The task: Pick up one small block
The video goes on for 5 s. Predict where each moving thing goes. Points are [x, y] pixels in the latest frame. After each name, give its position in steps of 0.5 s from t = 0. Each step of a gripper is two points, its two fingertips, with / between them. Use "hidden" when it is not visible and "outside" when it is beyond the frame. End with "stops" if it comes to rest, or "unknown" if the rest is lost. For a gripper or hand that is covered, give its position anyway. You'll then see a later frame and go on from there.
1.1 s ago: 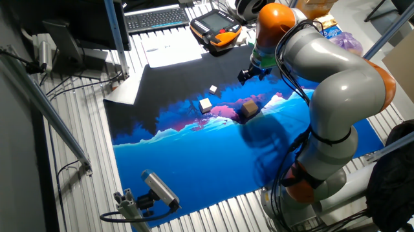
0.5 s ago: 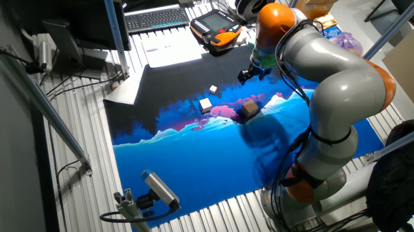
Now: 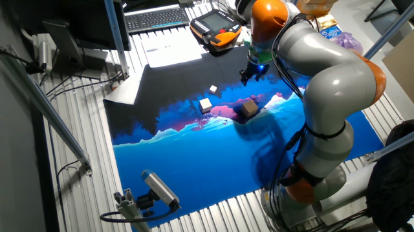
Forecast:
gripper: [244, 84]/[255, 80] [247, 83]/[252, 81] [249, 81]/[249, 81] [239, 78]/[239, 78] [225, 81]/[225, 81] [215, 90]/[215, 90] [205, 95]/[205, 95] [205, 98]/[205, 98] [204, 98]/[206, 98] [200, 99]/[210, 98] [197, 100]/[213, 98]

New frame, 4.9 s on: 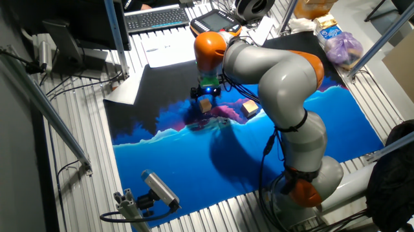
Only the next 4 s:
medium wooden cube: [205, 105] [205, 105] [205, 105] [205, 105] [206, 104] [209, 100] [214, 95] [218, 89] [221, 86]
gripper: [197, 99]/[212, 98] [197, 101]/[212, 99] [198, 102]/[211, 100] [199, 103]/[209, 100] [201, 101]/[209, 98] [204, 97]/[212, 95] [209, 91]/[217, 88] [215, 85]/[223, 82] [216, 83]/[224, 80]

